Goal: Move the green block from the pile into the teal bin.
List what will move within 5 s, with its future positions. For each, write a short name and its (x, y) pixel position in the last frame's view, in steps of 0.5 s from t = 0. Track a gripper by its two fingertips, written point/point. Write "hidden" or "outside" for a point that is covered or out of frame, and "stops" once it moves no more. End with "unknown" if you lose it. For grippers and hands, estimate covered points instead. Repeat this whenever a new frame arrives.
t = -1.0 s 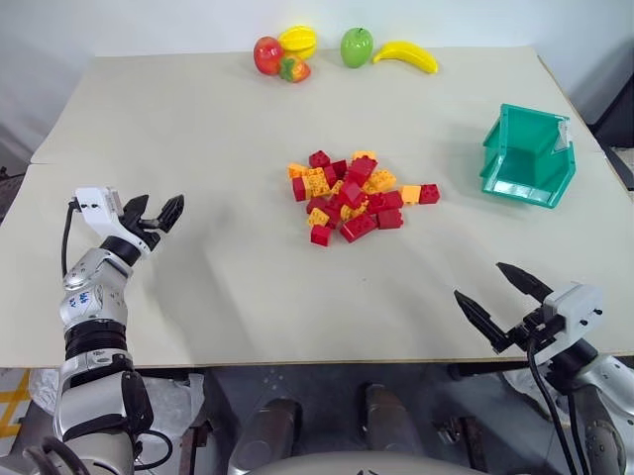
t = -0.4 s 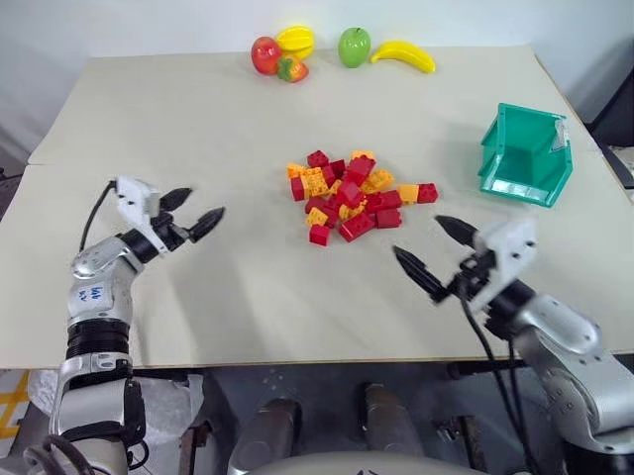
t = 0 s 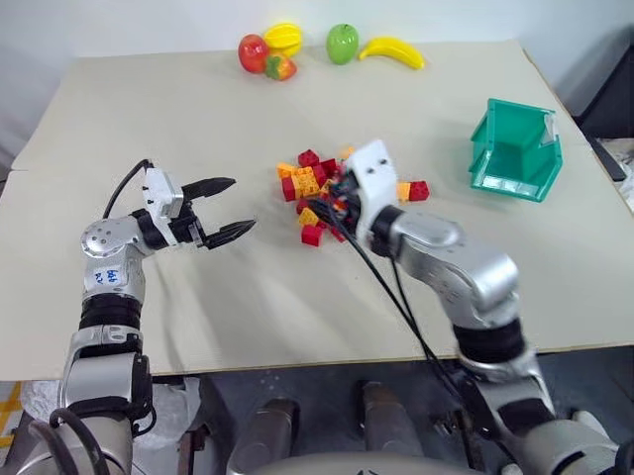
green block: hidden hidden (329, 171) (333, 170) (338, 169) (335, 169) (326, 169) (317, 168) (320, 168) (319, 169) (313, 167)
red block: hidden hidden (357, 152) hidden (412, 144) hidden hidden (391, 140) (393, 140) (393, 140) hidden
small yellow block: (308, 218) (296, 219) (293, 219) (297, 217) (301, 215) (299, 215) (291, 215) (284, 216) (286, 216) (286, 216) (276, 225)
left gripper: (236, 181)/(257, 222) (247, 183)/(263, 226) (242, 181)/(261, 223) (245, 185)/(263, 227) (248, 186)/(265, 228) (252, 183)/(270, 226) (255, 184)/(273, 226) stops
right gripper: (306, 201)/(328, 185) (293, 179)/(309, 169) (361, 193)/(368, 176) (343, 182)/(353, 166) (369, 174)/(390, 146) (339, 182)/(362, 149) (328, 179)/(344, 154) (319, 175)/(330, 157) (308, 176)/(326, 156) (310, 176)/(323, 162) (306, 172)/(319, 158)

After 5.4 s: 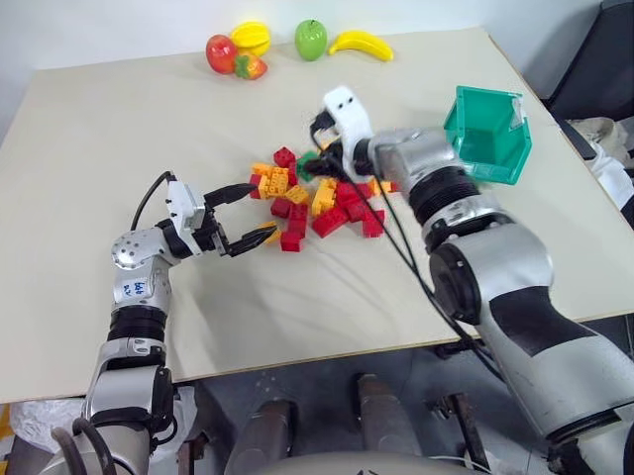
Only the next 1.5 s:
green block: (309, 165) (452, 141) (500, 147) (502, 135)
small yellow block: (268, 233) (279, 230) (283, 230) (284, 230)
left gripper: (258, 186)/(277, 228) (313, 176)/(328, 221) (353, 152)/(373, 196) (307, 165)/(330, 202)
right gripper: (303, 168)/(316, 155) (448, 149)/(462, 133) (501, 134)/(518, 115) (459, 198)/(489, 165)

